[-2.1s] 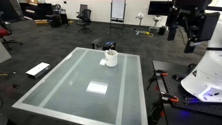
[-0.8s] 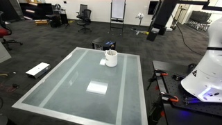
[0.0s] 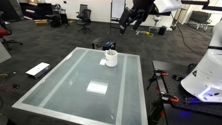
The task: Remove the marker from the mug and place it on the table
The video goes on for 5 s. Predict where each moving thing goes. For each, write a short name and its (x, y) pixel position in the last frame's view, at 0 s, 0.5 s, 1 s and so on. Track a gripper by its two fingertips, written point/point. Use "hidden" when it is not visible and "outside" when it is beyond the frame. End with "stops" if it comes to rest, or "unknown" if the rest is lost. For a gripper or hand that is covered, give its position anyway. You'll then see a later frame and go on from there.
gripper: (133, 29)/(121, 32) (131, 35)/(119, 38) (128, 41)/(117, 43) (128, 44)/(117, 46) (128, 44)/(117, 47) (127, 45)/(116, 47) (123, 45)/(114, 47) (120, 49)/(112, 51) (118, 51)/(111, 52) (115, 51)/(108, 53) (115, 52)/(108, 54)

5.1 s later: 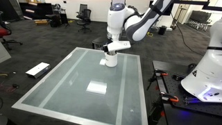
green-capped marker: (111, 56) (111, 56) (111, 55) hidden hidden hidden (108, 46) (106, 44) (106, 53) (110, 67) (114, 77)
gripper: (115, 53)/(108, 54) (115, 52)/(107, 54) (113, 51)/(108, 53) (111, 52)/(109, 53) (110, 52)/(108, 52) (107, 48)/(106, 48) (107, 40)/(106, 40) (106, 35)/(104, 35) (104, 44)/(102, 44) (105, 58)/(103, 59) (109, 69)/(107, 71)

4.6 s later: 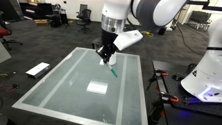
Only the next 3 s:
green-capped marker: (111, 69) (114, 78) (113, 85) (110, 89) (107, 91) stops
gripper: (106, 61)/(104, 62) (108, 71)/(107, 72) (107, 79)/(106, 80) (107, 82)/(104, 84) (107, 78)/(99, 86) (106, 72)/(94, 81) (107, 62)/(94, 71)

